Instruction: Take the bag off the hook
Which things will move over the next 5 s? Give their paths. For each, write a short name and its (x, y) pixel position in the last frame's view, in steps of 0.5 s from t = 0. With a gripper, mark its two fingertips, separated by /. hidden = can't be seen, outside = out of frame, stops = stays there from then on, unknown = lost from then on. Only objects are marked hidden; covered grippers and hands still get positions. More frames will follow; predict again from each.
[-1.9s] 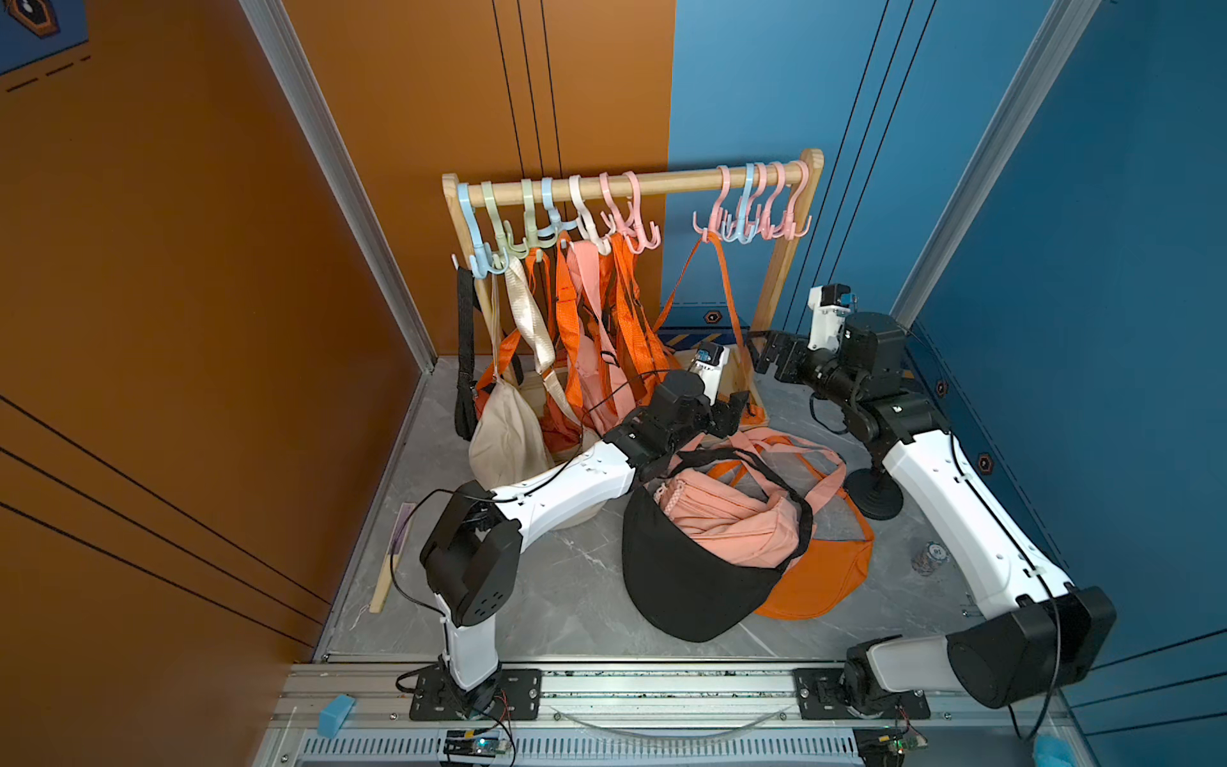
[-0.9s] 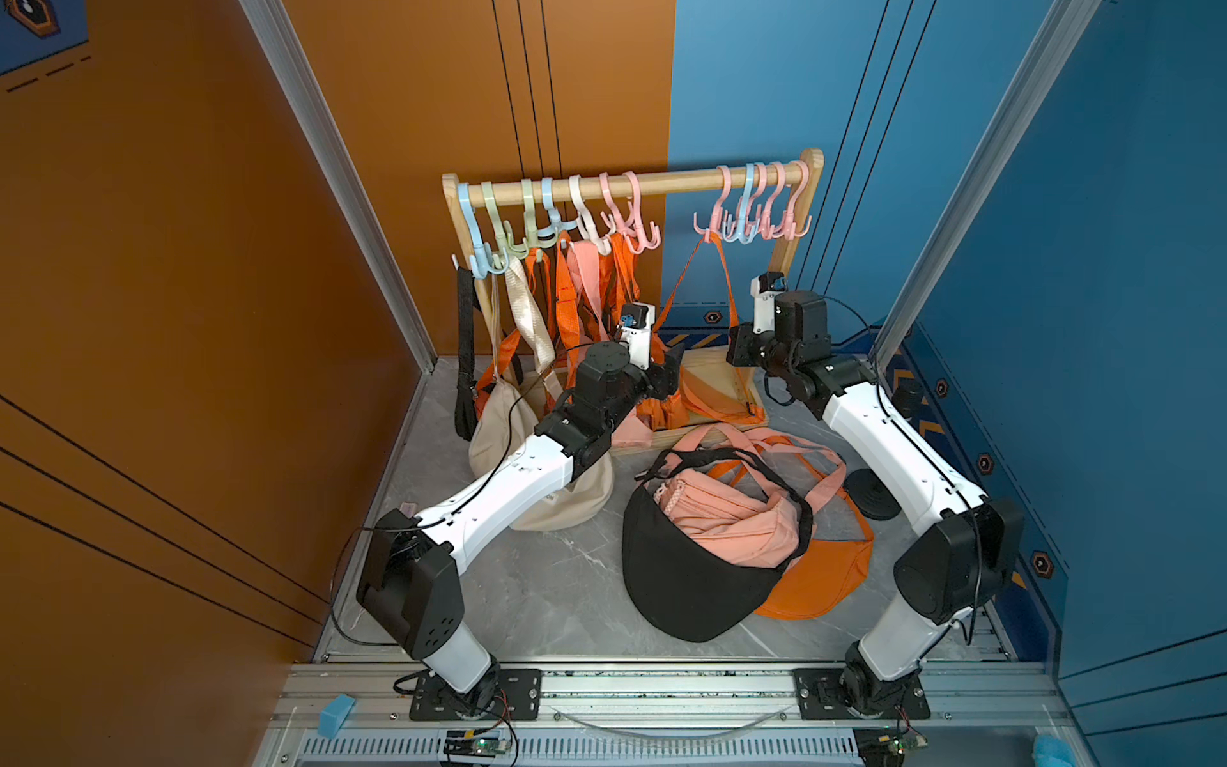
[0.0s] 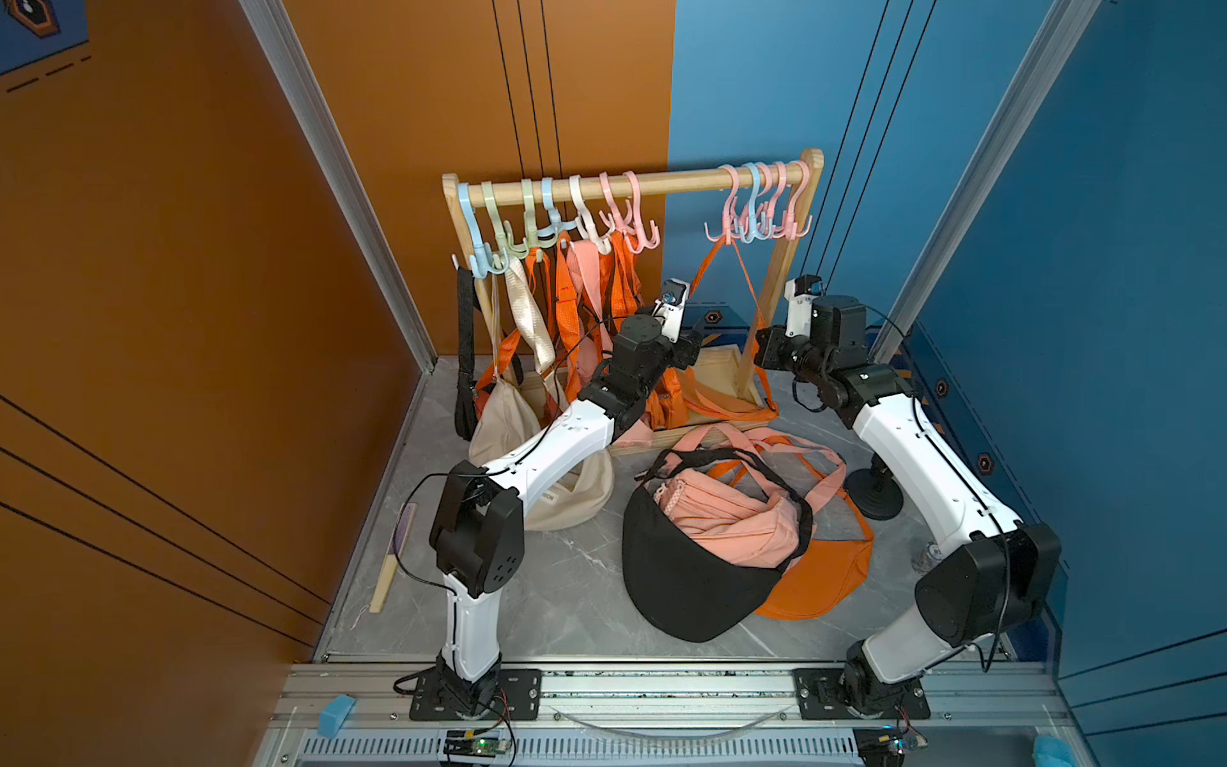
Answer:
orange crescent bag: (721, 368) (721, 368) (725, 363) (730, 342) (744, 324) (754, 349) (729, 453) (692, 510) (684, 555) (679, 549) (684, 545)
left gripper: (700, 334)/(688, 328) (694, 326)/(688, 322) (693, 319)/(688, 315) (691, 296)/(687, 292) (697, 260)/(693, 256) (703, 300)/(699, 296) (646, 376)/(642, 372) (582, 464)/(578, 460) (578, 482)/(574, 479) (619, 459)/(616, 456) (652, 453)/(648, 449)
right gripper: (757, 334)/(757, 343) (755, 334)/(755, 343) (761, 331)/(761, 340) (769, 311)/(769, 321) (791, 297)/(791, 306) (807, 314)/(807, 321) (822, 364)/(822, 372) (824, 443)/(820, 449) (818, 471)/(814, 477) (785, 458)/(783, 464) (792, 456)/(790, 464)

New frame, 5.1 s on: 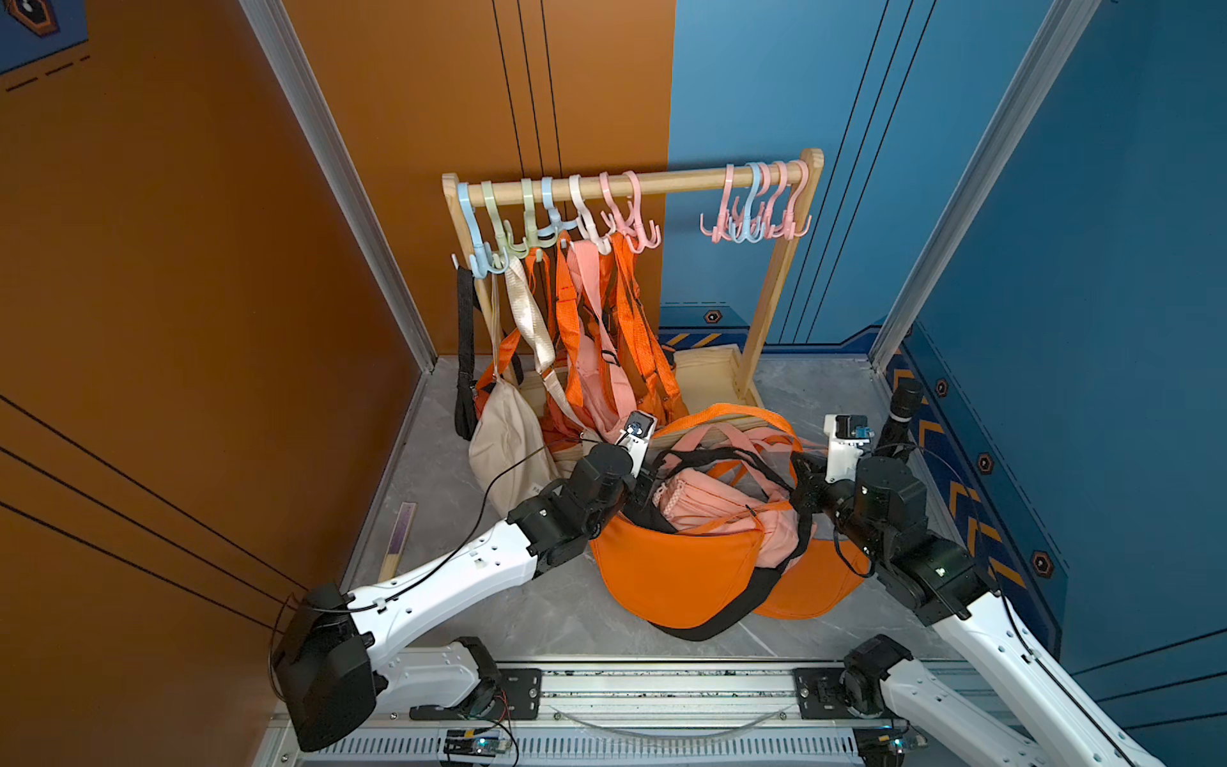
left gripper: (656, 453)/(652, 449) (669, 464)/(665, 460) (680, 471)/(673, 467) (678, 469)/(659, 463) (643, 472)/(619, 475) (603, 486)/(576, 493) (587, 493)/(560, 500) stops
right gripper: (794, 456)/(792, 464) (778, 470)/(776, 479) (771, 455)/(771, 470) (756, 415)/(759, 444) (709, 372)/(722, 406) (670, 355)/(684, 388) (652, 353)/(666, 380) (654, 353)/(663, 372) (655, 353)/(662, 366) (658, 349)/(663, 360) (667, 346)/(671, 357)

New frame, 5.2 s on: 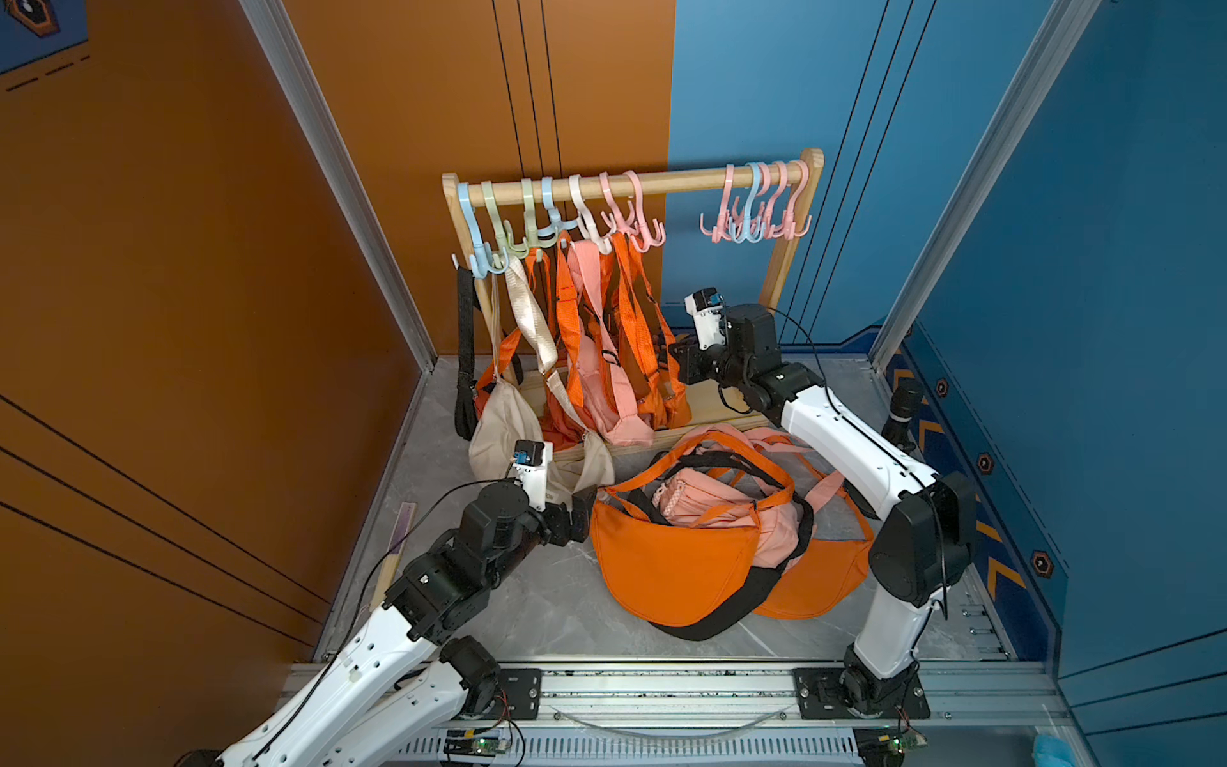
orange crescent bag: (654, 355) (688, 357) (719, 358) (731, 355) (732, 356) (730, 357) (725, 358) (718, 363) stops
pink plastic hook: (642, 215) (681, 208) (719, 205) (723, 205) (723, 205) (723, 205) (722, 206) (720, 207) (700, 208) stops
left gripper: (594, 489)/(569, 495) (644, 450)/(622, 454) (690, 378)/(671, 380) (705, 320)/(686, 317) (717, 295)/(693, 295) (712, 281)/(694, 280) (703, 272)/(696, 268) (698, 265)/(692, 263) (694, 271)/(688, 269) (699, 270)/(694, 268) (704, 271)/(699, 269)
right gripper: (671, 345)/(675, 357) (738, 335)/(739, 346) (773, 332)/(773, 342) (786, 328)/(786, 337) (785, 328)/(785, 337) (782, 329)/(782, 339) (769, 331)/(769, 341) (744, 330)/(744, 340) (715, 331)/(717, 346) (709, 338)/(725, 367) (714, 341)/(733, 374)

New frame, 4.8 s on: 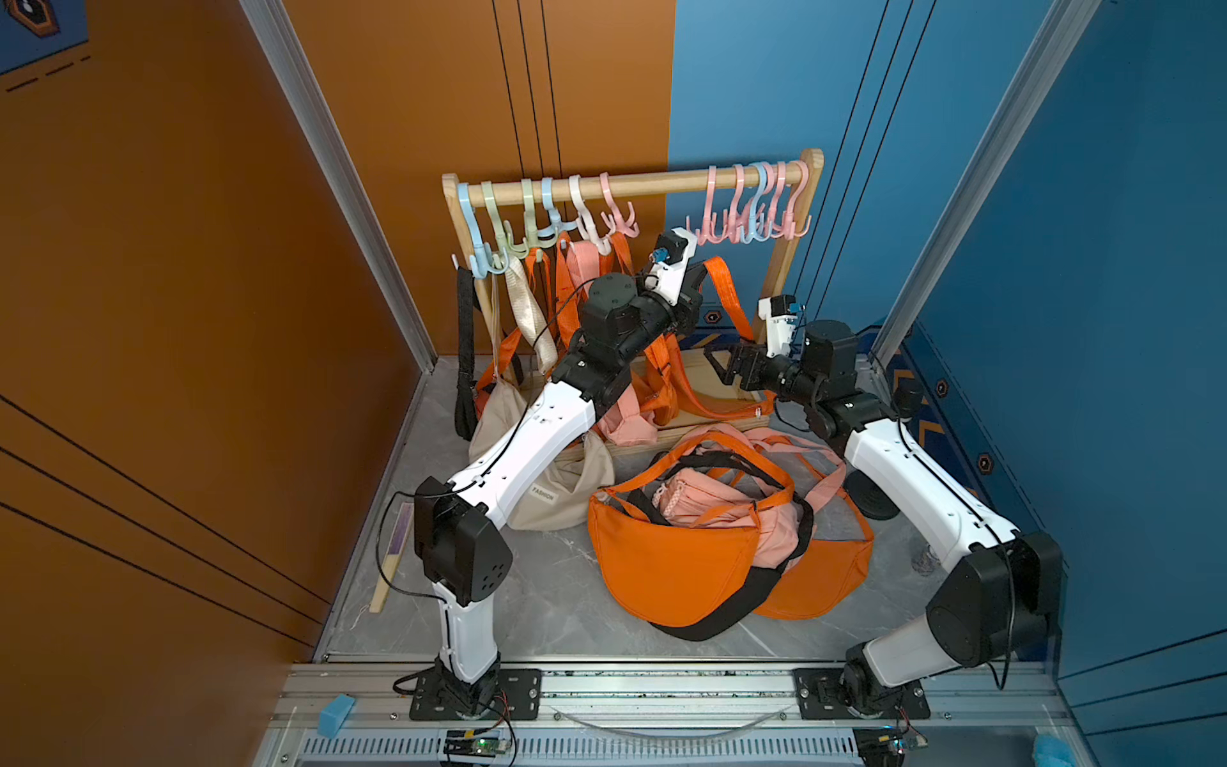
orange crescent bag: (713, 370) (716, 371) (717, 372) (716, 373) (718, 376) (728, 384) (722, 404) (702, 458) (689, 493) (671, 510) (650, 548)
left gripper: (706, 267)/(700, 265) (703, 276)/(697, 274) (702, 282)/(696, 280) (702, 283)/(696, 281) (704, 291)/(698, 289) (710, 287)/(704, 283) (693, 304)/(690, 300) (654, 380)/(650, 376) (622, 419)/(618, 415) (593, 426)/(589, 422) (567, 444)/(563, 440)
right gripper: (704, 349)/(727, 382) (726, 331)/(740, 365) (739, 321)/(747, 355) (737, 322)/(745, 355) (739, 319)/(746, 346) (781, 293)/(778, 307) (794, 306)/(786, 315) (770, 376)/(762, 385) (752, 410)/(745, 418) (735, 414)/(728, 422) (711, 434)/(705, 444)

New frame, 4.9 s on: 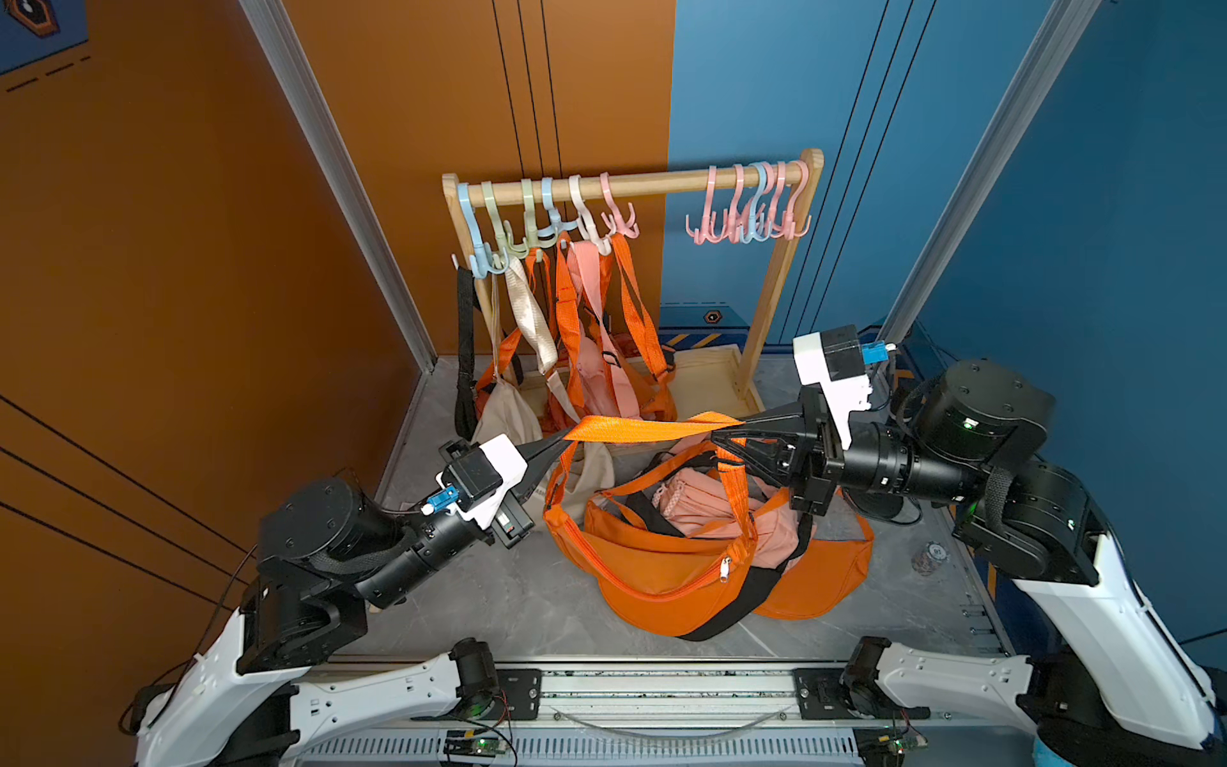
orange crescent bag: (650, 543) (648, 568) (646, 556) (656, 553) (665, 550) stops
left gripper: (569, 439)/(566, 435) (556, 462)/(552, 458) (577, 416)/(573, 412) (615, 423)/(610, 419) (652, 429)/(647, 426) (675, 432)/(667, 430) (676, 430)/(660, 431) (677, 428)/(654, 431) (609, 442)/(580, 451) (567, 469)/(538, 478) (564, 473)/(536, 481)
right gripper: (717, 428)/(711, 437) (686, 460)/(681, 470) (681, 420)/(675, 428) (709, 425)/(706, 436) (737, 430)/(737, 444) (758, 430)/(759, 448) (768, 422)/(770, 448) (778, 414)/(780, 447) (724, 377)/(734, 415) (660, 341)/(671, 373) (639, 329)/(648, 354)

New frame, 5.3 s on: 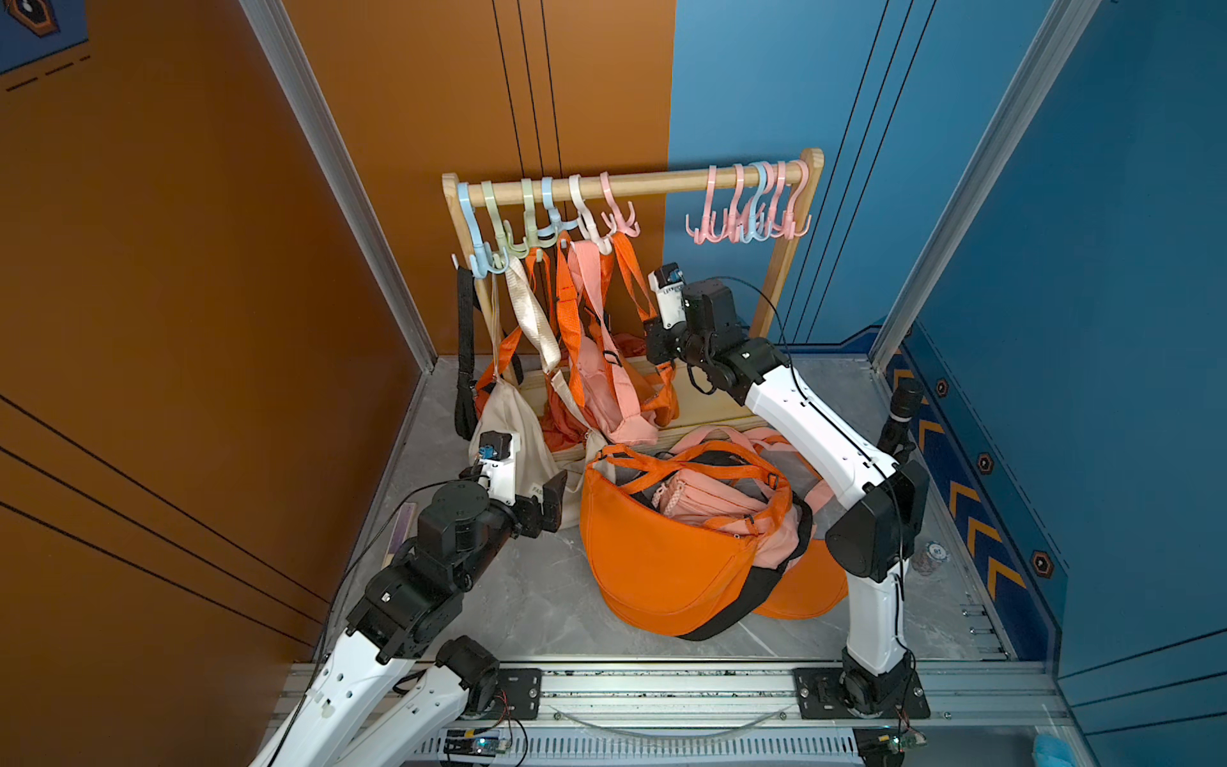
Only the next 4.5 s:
orange crescent bag: (640, 349) (654, 347) (685, 350) (713, 353) (711, 357) (713, 357) (713, 359) (721, 359) (709, 341) (693, 329)
pink plastic hook: (615, 209) (638, 209) (669, 210) (698, 211) (698, 211) (698, 211) (698, 211) (698, 211) (686, 207) (685, 207)
left gripper: (566, 472)/(539, 479) (573, 451)/(546, 458) (600, 404)/(573, 411) (627, 359)/(600, 364) (658, 333)/(633, 334) (690, 315)/(668, 313) (709, 297)/(686, 295) (698, 288)/(690, 286) (686, 268)/(681, 265) (658, 256)/(652, 252)
right gripper: (646, 328)/(650, 343) (686, 318)/(688, 332) (727, 310)/(729, 324) (765, 303)/(767, 316) (767, 301)/(769, 316) (763, 301)/(767, 316) (761, 301)/(765, 316) (761, 301)/(765, 316) (752, 291)/(757, 307) (742, 283)/(749, 299)

